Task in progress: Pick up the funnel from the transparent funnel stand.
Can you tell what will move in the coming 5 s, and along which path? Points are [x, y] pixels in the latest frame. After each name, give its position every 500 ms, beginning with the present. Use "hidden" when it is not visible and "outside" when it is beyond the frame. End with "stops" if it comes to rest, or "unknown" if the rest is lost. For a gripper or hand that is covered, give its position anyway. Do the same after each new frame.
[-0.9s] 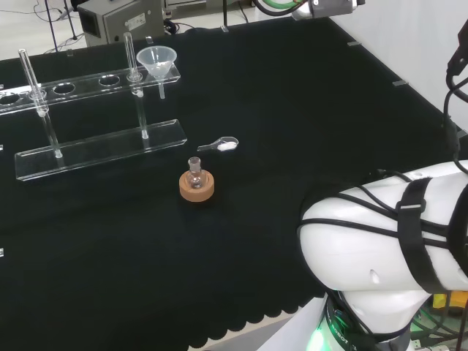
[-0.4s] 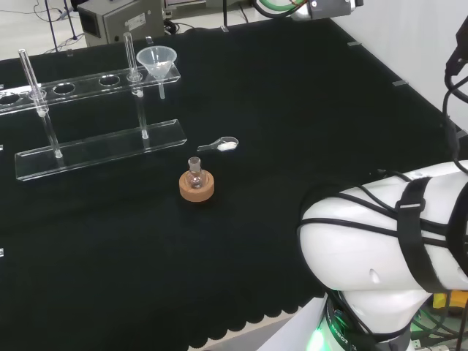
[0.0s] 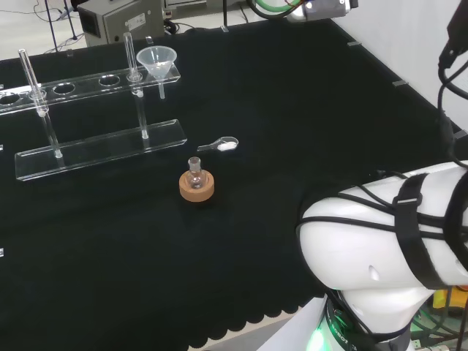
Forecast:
robot's hand: outside outside outside outside outside [138, 16] [135, 37] [133, 45] [134, 49] stops

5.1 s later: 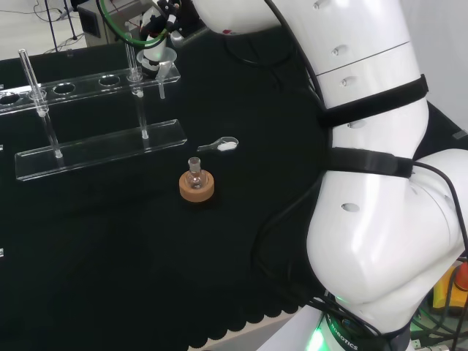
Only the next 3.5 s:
translucent plastic funnel: [158, 64] [158, 64] [158, 64] [158, 65] [158, 65] [159, 63] [157, 35] [163, 14]
robot's hand: [133, 50] [134, 52] [135, 52] [136, 54] [143, 55] [149, 56] [145, 23] outside

